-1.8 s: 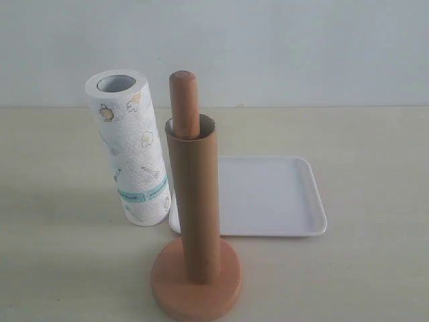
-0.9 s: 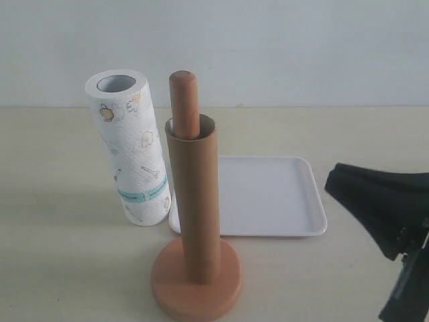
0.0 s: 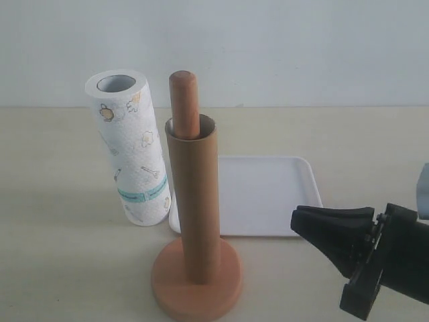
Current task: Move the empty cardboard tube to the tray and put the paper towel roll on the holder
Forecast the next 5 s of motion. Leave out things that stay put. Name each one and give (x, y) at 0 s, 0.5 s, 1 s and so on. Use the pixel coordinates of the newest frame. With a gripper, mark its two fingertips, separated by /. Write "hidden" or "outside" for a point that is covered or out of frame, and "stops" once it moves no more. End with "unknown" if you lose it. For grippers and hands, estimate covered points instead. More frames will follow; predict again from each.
brown cardboard tube: (196, 199) (196, 199) (196, 199) (196, 199) (196, 199) (195, 200) (195, 145) (213, 45) (292, 8) (300, 57) (273, 117)
robot's right gripper: (293, 217)/(295, 216) (220, 226)/(222, 223) (205, 239)/(237, 204) (188, 238)/(237, 184) (171, 229)/(216, 183) (183, 216)/(209, 188) (180, 172)/(209, 143) outside outside (271, 50)/(307, 16) (252, 137)/(272, 106)

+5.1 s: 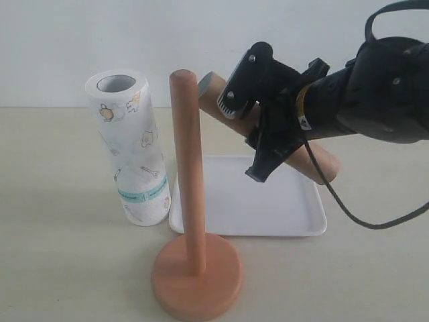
brown cardboard tube: (268, 129) (260, 164) (259, 187) (255, 197) (254, 201) stops
robot's right gripper: (250, 144)/(269, 112) (245, 180)/(257, 149) (237, 197)/(248, 167) (237, 213)/(243, 182) (238, 215)/(242, 183) (236, 218)/(243, 170) (265, 154)/(285, 102) (346, 91)/(347, 90) (349, 90)/(349, 90) (349, 97)/(349, 97) (319, 202)/(319, 202)

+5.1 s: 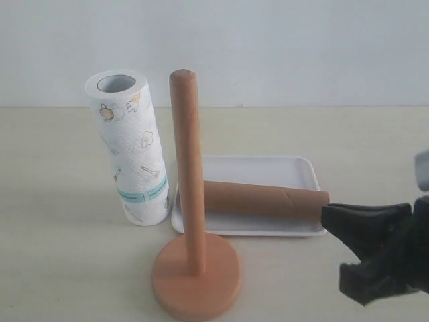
robot's right gripper: (327, 214)/(327, 214) (421, 211)/(421, 211) outside outside outside outside stops

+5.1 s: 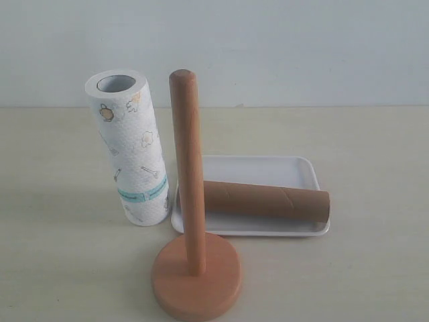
white patterned paper towel roll: (131, 148) (131, 148) (131, 148) (131, 148) (131, 148) (133, 148) (134, 147) (134, 144) (120, 102) (89, 16) (76, 4)
robot's left gripper: outside outside (60, 138)/(63, 139) (61, 141)/(95, 159) (67, 151)/(112, 176) (78, 148)/(121, 171) (101, 145)/(139, 169) (132, 136)/(160, 157) (117, 87)/(149, 104) outside outside

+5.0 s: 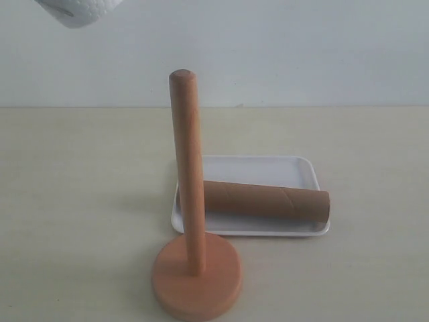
white patterned paper towel roll: (74, 3) (107, 10) (125, 28) (142, 46) (154, 66) (160, 95) (171, 142) (179, 170) (182, 179) (183, 183) (184, 185)
wooden paper towel holder: (194, 215) (194, 215) (193, 214) (192, 214) (190, 213) (190, 212) (185, 206) (183, 202) (185, 201) (186, 203) (186, 205)
robot's left gripper: outside outside outside outside (151, 19)/(174, 38) (158, 77)/(179, 105) (174, 124)/(192, 154) (185, 162)/(200, 194) (187, 163)/(201, 198) (187, 164)/(203, 211) (181, 136)/(200, 185)

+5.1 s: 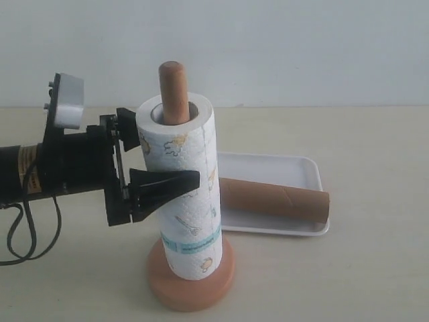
robot's left gripper: (180, 128)/(199, 177) (163, 70)/(188, 123) outside/(137, 21) outside outside outside outside stops

